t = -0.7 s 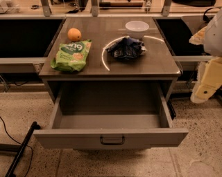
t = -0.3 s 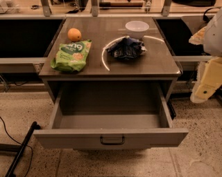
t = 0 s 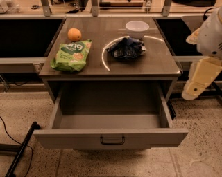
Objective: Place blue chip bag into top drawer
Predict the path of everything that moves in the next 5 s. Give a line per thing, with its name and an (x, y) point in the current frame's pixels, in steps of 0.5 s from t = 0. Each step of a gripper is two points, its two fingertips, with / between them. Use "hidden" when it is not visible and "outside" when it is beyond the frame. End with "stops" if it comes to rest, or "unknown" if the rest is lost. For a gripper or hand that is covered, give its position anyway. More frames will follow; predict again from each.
blue chip bag: (126, 48) (126, 48) (126, 48) (126, 48) (126, 48) (126, 48) (126, 49) (125, 50) (124, 52) (126, 52) (121, 61)
robot gripper: (187, 97)/(187, 40) (166, 87)/(172, 39) (156, 81)/(163, 37) (149, 76)/(156, 33) (140, 69)/(147, 31) (132, 66)/(139, 31) (128, 62)/(134, 34) (126, 58)/(129, 39) (127, 53)/(130, 42) (131, 51)/(134, 41) (126, 60)/(130, 49)

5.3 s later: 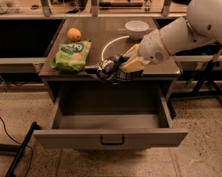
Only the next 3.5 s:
blue chip bag: (115, 70) (114, 80) (112, 91) (112, 100) (111, 106) (110, 107) (109, 110) (109, 113)
robot gripper: (120, 68)/(124, 57) (119, 79)/(122, 69) (118, 89)/(120, 80) (116, 99)/(119, 90) (115, 106)/(118, 97) (112, 107)/(116, 98) (110, 111)/(116, 96) (108, 116)/(116, 94)

